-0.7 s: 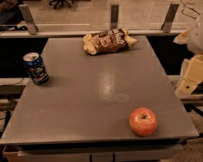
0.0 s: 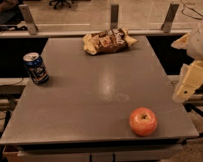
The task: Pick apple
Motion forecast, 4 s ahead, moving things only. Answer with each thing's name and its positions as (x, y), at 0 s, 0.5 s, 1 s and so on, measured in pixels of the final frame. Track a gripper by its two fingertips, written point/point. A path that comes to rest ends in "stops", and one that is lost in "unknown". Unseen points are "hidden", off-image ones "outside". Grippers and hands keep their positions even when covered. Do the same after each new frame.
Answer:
red apple: (143, 122) (143, 122) (143, 122) (143, 122) (143, 122) (143, 122) (144, 113) (145, 99) (147, 86)
robot gripper: (172, 45)/(176, 100) (163, 56)/(169, 113) (154, 67)/(163, 126) (148, 78)/(159, 138) (146, 87)/(158, 148) (139, 95)/(147, 148) (137, 92)/(142, 135) (137, 84)/(141, 117) (137, 75)/(139, 99)

